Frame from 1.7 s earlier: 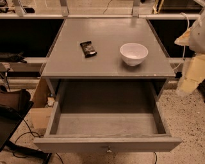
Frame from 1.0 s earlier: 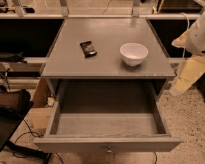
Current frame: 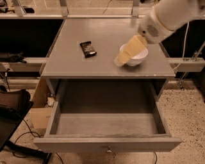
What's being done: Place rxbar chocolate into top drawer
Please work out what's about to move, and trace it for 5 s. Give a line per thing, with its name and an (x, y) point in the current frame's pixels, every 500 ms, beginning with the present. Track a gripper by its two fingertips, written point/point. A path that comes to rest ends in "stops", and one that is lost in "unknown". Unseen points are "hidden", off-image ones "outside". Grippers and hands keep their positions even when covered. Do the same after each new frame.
robot gripper: (117, 64)/(139, 29) (102, 55)/(125, 24) (94, 52)/(121, 23) (88, 50)/(118, 26) (79, 45)/(111, 32) (74, 43)/(107, 34) (74, 45)/(106, 36) (74, 50)/(106, 40) (73, 58)/(105, 47) (76, 57)/(104, 48) (78, 55)/(102, 48)

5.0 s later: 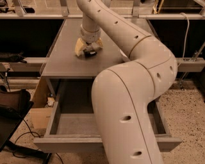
black RXBAR chocolate bar: (88, 49) (88, 49) (93, 46) (101, 41) (107, 39) (112, 38) (118, 37) (119, 61) (125, 95) (130, 115) (131, 114)
robot gripper: (78, 55)/(102, 48) (78, 55)/(102, 48) (85, 52)/(105, 45) (96, 46)/(109, 41) (104, 43)/(114, 39) (110, 43)/(119, 37) (115, 42)/(125, 36) (118, 68)/(127, 59) (125, 101)/(132, 91) (128, 120)/(135, 112) (129, 120)/(135, 112)

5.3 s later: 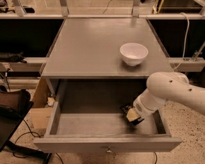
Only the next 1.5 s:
black RXBAR chocolate bar: (132, 114) (129, 116) (128, 126) (128, 126)
robot gripper: (129, 120)/(136, 112) (127, 121)/(136, 110) (121, 123)/(140, 105) (119, 123)/(141, 101)

